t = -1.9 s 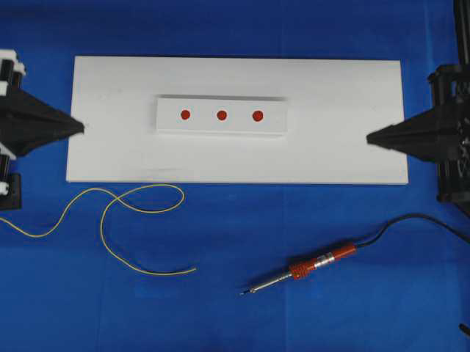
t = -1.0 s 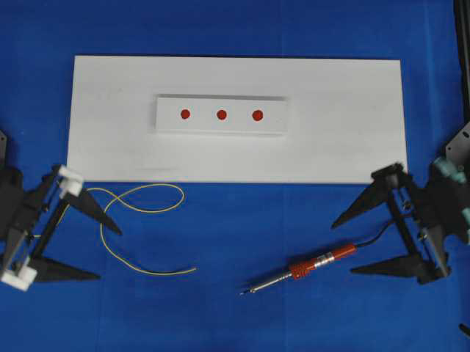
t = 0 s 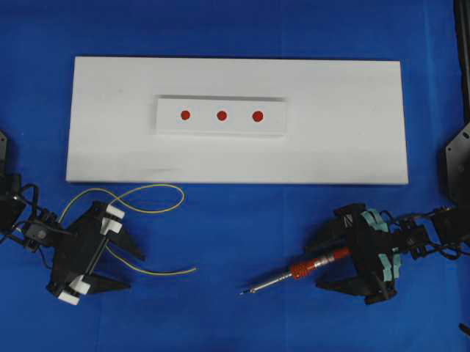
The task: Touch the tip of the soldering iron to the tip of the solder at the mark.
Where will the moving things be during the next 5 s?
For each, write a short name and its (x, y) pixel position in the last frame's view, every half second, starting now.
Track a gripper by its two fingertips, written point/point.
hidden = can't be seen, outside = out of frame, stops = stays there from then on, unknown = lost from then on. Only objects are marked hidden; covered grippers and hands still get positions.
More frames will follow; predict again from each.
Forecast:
red soldering iron: (305, 268) (304, 266) (308, 267) (314, 250) (312, 199) (310, 149) (308, 117) (306, 115) stops
yellow solder wire: (110, 222) (111, 221) (111, 221) (109, 213) (110, 195) (112, 177) (111, 167) (108, 168) (106, 169) stops
robot's left gripper: (140, 261)/(124, 291) (141, 269)/(139, 273) (140, 271)/(138, 275) (123, 263)/(120, 268) (145, 213)/(144, 218) (160, 129)/(161, 134) (167, 121)/(167, 125) (155, 124)/(156, 128) (145, 137)/(145, 141) stops
robot's right gripper: (321, 286)/(312, 250) (315, 269)/(314, 263) (320, 275)/(318, 268) (326, 267)/(324, 260) (317, 221)/(316, 215) (317, 131)/(319, 125) (312, 122)/(314, 116) stops

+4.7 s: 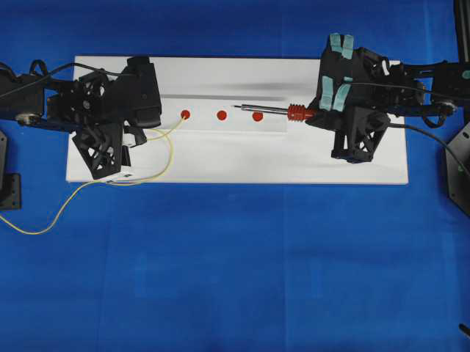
red soldering iron: (304, 114) (301, 114) (282, 115) (263, 116) (250, 116) stops
yellow solder wire: (105, 170) (105, 170) (105, 170) (105, 170) (105, 170) (105, 170) (105, 170) (105, 170) (105, 170) (101, 169) (94, 167)
robot's left gripper: (146, 139)/(147, 143) (146, 139)/(147, 144) (146, 139)/(147, 144) (146, 139)/(146, 143) (146, 139)/(147, 143) (146, 139)/(147, 144) (146, 140)/(146, 144) (145, 139)/(146, 143) (145, 139)/(146, 144) (141, 137)/(141, 141) (111, 134)/(112, 138)
robot's right gripper: (309, 122)/(311, 116) (308, 123)/(309, 117) (276, 119)/(277, 113) (256, 122)/(257, 116) stops

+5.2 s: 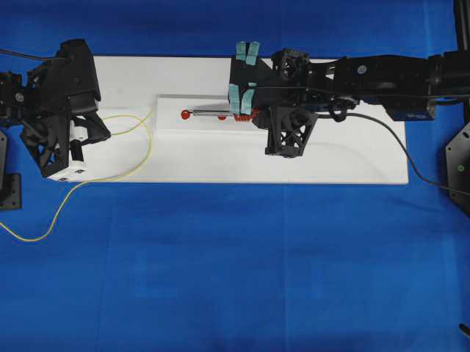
red soldering iron: (248, 114) (279, 109) (301, 110) (302, 110) (303, 111) (303, 114) (291, 116) (289, 116) stops
yellow solder wire: (90, 167) (90, 167) (93, 167) (102, 168) (109, 168) stops
robot's left gripper: (109, 134)/(110, 138) (104, 134)/(105, 138) (118, 133)/(118, 137) (178, 135)/(179, 139) (189, 137)/(190, 141) (188, 139)/(189, 143) stops
robot's right gripper: (254, 121)/(255, 115) (292, 118)/(293, 111) (307, 117)/(308, 111) (307, 117)/(308, 111) (309, 119)/(310, 113) (308, 122)/(310, 116) (296, 125)/(297, 119) stops

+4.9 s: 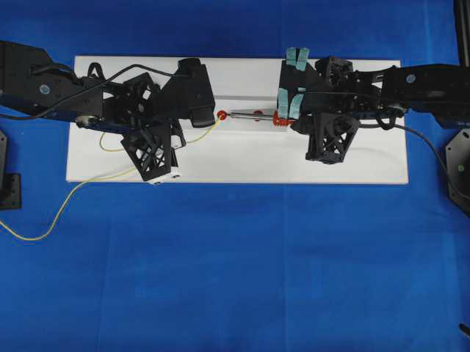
red soldering iron: (286, 119) (286, 119) (286, 119) (286, 119) (286, 119) (309, 112) (343, 111) (344, 114) (345, 113) (339, 115) (325, 118)
yellow solder wire: (109, 169) (109, 169) (109, 169) (107, 168) (102, 167) (101, 167) (105, 168) (120, 166) (128, 165) stops
robot's left gripper: (187, 142)/(188, 146) (187, 142)/(188, 146) (187, 142)/(188, 146) (180, 138)/(181, 142) (154, 133)/(155, 138) (154, 133)/(155, 138) (158, 138)/(159, 142) (220, 140)/(221, 144) (230, 139)/(231, 144) stops
robot's right gripper: (294, 127)/(295, 121) (293, 127)/(295, 121) (293, 127)/(295, 121) (293, 126)/(294, 121) (293, 126)/(294, 121) (309, 119)/(311, 113) (350, 121)/(351, 115) (350, 122)/(351, 116) (351, 122)/(353, 116) (349, 125)/(350, 119) (330, 125)/(332, 120)

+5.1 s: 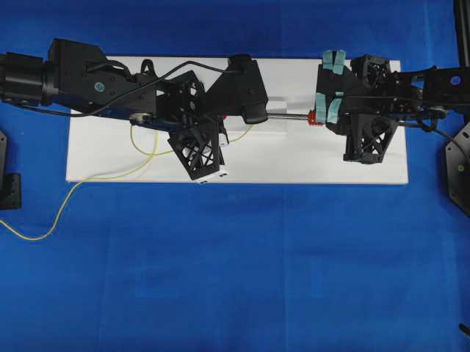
red soldering iron: (322, 118) (324, 119) (324, 119) (324, 119) (324, 119) (324, 119) (324, 119) (324, 119) (325, 116) (332, 128) (347, 164)
yellow solder wire: (128, 166) (128, 166) (128, 166) (128, 166) (128, 166) (128, 166) (128, 166) (121, 167) (116, 170) (113, 178) (113, 194)
robot's left gripper: (230, 141)/(231, 145) (228, 142)/(230, 146) (228, 142)/(230, 146) (228, 142)/(229, 146) (228, 142)/(229, 146) (228, 142)/(229, 146) (228, 142)/(229, 146) (216, 140)/(217, 144) (189, 145)/(190, 149) (184, 143)/(185, 148) (183, 146)/(184, 151)
robot's right gripper: (330, 126)/(331, 120) (332, 127)/(333, 121) (332, 126)/(333, 120) (332, 126)/(333, 121) (332, 126)/(333, 120) (332, 126)/(333, 120) (332, 126)/(333, 120) (332, 126)/(333, 120) (331, 126)/(332, 120) (352, 115)/(353, 109) (367, 117)/(368, 111)

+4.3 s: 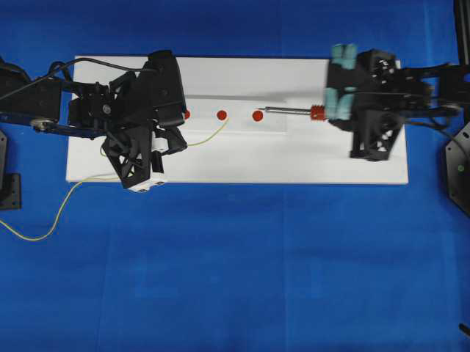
red soldering iron: (325, 114) (341, 150) (357, 186) (345, 229) (319, 262) (308, 272) stops
yellow solder wire: (112, 172) (113, 187) (114, 203) (113, 222) (113, 234) (113, 236) stops
robot's left gripper: (187, 144)/(188, 149) (183, 142)/(184, 147) (173, 195)/(173, 199) (150, 265)/(149, 270) (160, 279)/(159, 283) (166, 274)/(160, 294) (162, 254)/(148, 300) (136, 179)/(123, 228) (77, 138)/(67, 187) (64, 135)/(55, 182) (64, 135)/(55, 182)
robot's right gripper: (334, 121)/(335, 115) (367, 113)/(369, 107) (367, 173)/(367, 166) (352, 241)/(350, 235) (327, 271)/(325, 265) (318, 284)/(313, 262) (327, 281)/(315, 234) (365, 191)/(358, 137) (381, 164)/(381, 113) stops

